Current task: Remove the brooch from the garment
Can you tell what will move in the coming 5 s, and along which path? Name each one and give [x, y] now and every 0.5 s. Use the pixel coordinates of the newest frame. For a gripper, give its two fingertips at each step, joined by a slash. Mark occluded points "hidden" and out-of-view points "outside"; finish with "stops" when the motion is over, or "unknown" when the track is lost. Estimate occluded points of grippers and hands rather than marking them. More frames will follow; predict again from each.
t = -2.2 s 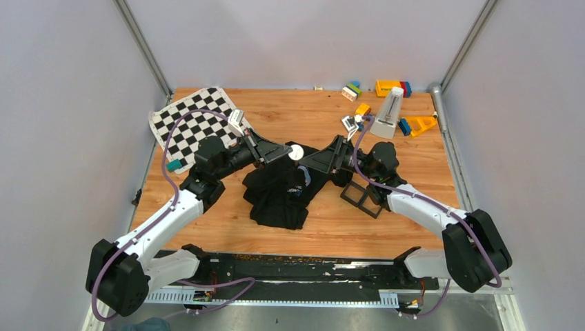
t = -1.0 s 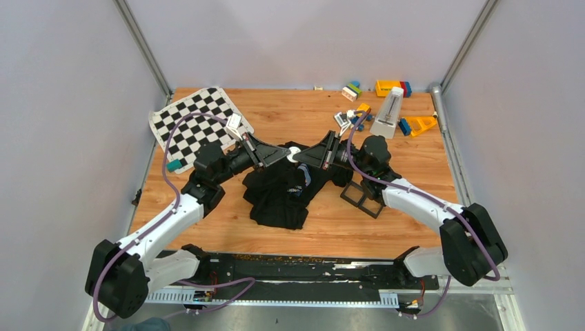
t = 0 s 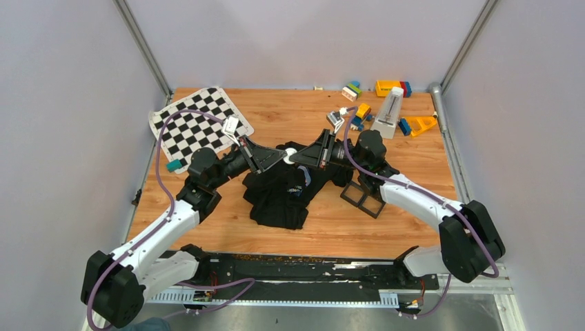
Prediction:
round white brooch: [290, 155] [290, 157] [289, 155] [310, 187] [281, 181] [267, 169] stops
black garment with blue print: [293, 183] [293, 183] [293, 183] [293, 183] [283, 174] [275, 167] stops
robot's left gripper: [287, 152]/[287, 152] [286, 154]/[286, 154] [284, 151]/[284, 151] [308, 182]/[308, 182] [266, 173]/[266, 173] [278, 161]/[278, 161] [270, 161]/[270, 161] stops
robot's right gripper: [291, 156]/[291, 157] [292, 157]/[293, 159] [306, 161]/[310, 164] [338, 166]/[349, 172] [352, 186]/[362, 191] [339, 192]/[353, 193] [336, 193]/[350, 193] [332, 196]/[345, 196] [336, 193]/[348, 193] stops

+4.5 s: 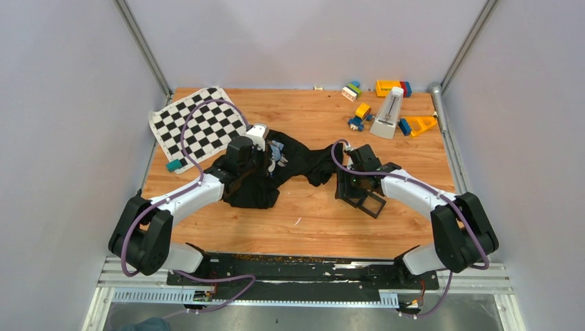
round white brooch: [271, 167] [271, 167] [271, 168] [270, 168] [265, 169] hidden [252, 192] stops
black square hinged display box: [354, 194] [353, 195] [350, 199] [350, 200] [347, 200] [338, 196] [325, 199] [317, 196] [312, 192] stops
robot's left gripper: [271, 162]/[271, 162] [271, 162]/[271, 162] [272, 163]/[272, 163] [271, 164]/[271, 164] [261, 163]/[261, 163] [246, 173]/[246, 173] [252, 180]/[273, 183] [286, 184]/[293, 183] [300, 182]/[302, 181] [303, 182]/[304, 182] [305, 183]/[305, 180]
robot's right gripper: [336, 197]/[347, 196] [338, 197]/[349, 197] [340, 199]/[342, 199] [338, 202]/[341, 201] [337, 200]/[338, 200] [328, 194]/[329, 194] [318, 197]/[319, 197] [310, 191]/[311, 191] [307, 185]/[307, 185] [307, 185]/[307, 185] [312, 190]/[313, 190]

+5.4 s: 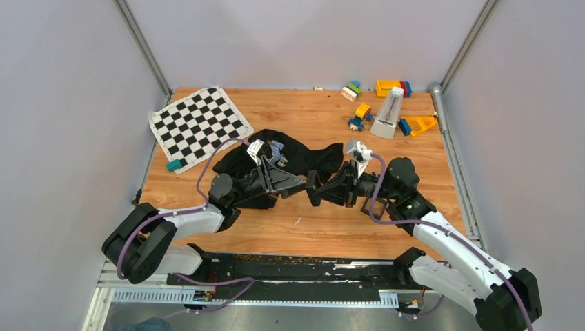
robot's left gripper: [308, 185]/[304, 180] [314, 186]/[311, 182] [311, 184]/[311, 184] [313, 186]/[313, 186] [317, 185]/[317, 185] [317, 185]/[317, 185] [316, 185]/[316, 185] [315, 189]/[315, 189] [301, 186]/[301, 186] [293, 192]/[300, 190] [295, 195]/[300, 194]

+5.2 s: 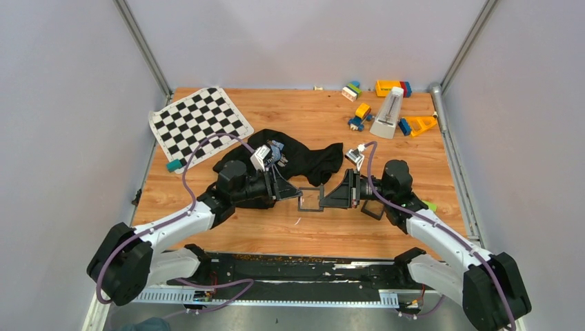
round white brooch: hidden hidden hidden hidden hidden hidden [252, 192] [252, 192] [252, 192] [253, 192] [268, 183]
robot's left gripper: [296, 194]/[302, 192] [303, 195]/[303, 195] [299, 195]/[299, 195] [290, 197]/[290, 196] [288, 195]/[288, 195] [278, 194]/[288, 191] [244, 188]/[257, 188] [245, 190]/[258, 190] [248, 190]/[262, 190] [246, 189]/[257, 190] [268, 181]/[278, 183]
robot's right gripper: [319, 203]/[319, 203] [319, 205]/[319, 205] [317, 204]/[317, 205] [308, 208]/[319, 205] [311, 209]/[316, 208] [317, 209]/[320, 208] [329, 206]/[331, 206] [329, 206]/[332, 205] [328, 207]/[331, 207] [327, 208]/[330, 207] [321, 203]/[324, 202]

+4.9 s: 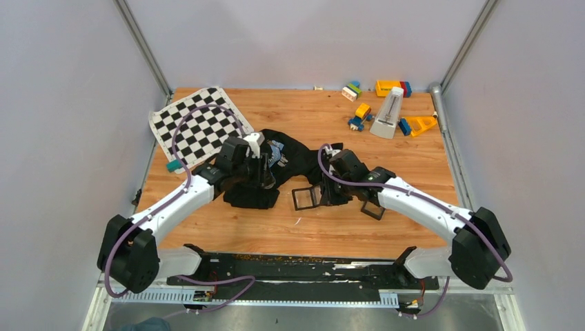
round white brooch: [268, 183] hidden hidden hidden hidden hidden hidden [296, 202] [296, 202] hidden hidden
robot's left gripper: [265, 180]/[274, 181] [295, 186]/[303, 190] [298, 194]/[306, 198] [298, 198]/[306, 203] [293, 198]/[303, 203] [292, 197]/[305, 204] [287, 196]/[301, 202] [284, 214]/[284, 214] [289, 211]/[289, 211] [288, 211]/[288, 211] [260, 202]/[260, 202]
robot's right gripper: [322, 203]/[325, 203] [315, 204]/[318, 204] [314, 204]/[317, 204] [314, 204]/[317, 204] [313, 205]/[318, 204] [310, 202]/[319, 201] [313, 189]/[320, 188] [307, 189]/[312, 189] [301, 193]/[303, 193] [295, 203]/[297, 202] [280, 205]/[284, 204]

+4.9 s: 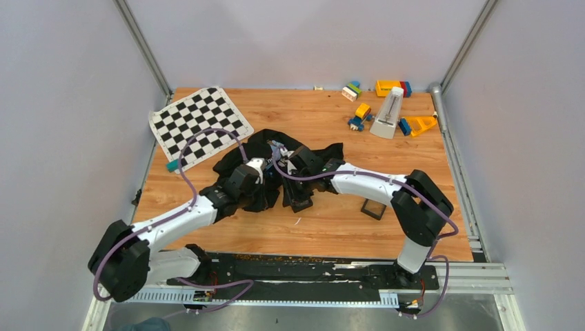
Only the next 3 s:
black square hinged display box: [301, 201] [308, 198] [356, 181] stops
robot's left gripper: [266, 204]/[266, 204] [248, 198]/[248, 198] [248, 197]/[248, 197] [204, 167]/[230, 163] [188, 173]/[213, 169] [193, 159]/[218, 158] unknown
robot's right gripper: [284, 205]/[288, 204] [290, 201]/[293, 200] [339, 182]/[345, 184] [367, 141]/[392, 149] [385, 159]/[410, 164] [384, 163]/[410, 168] unknown

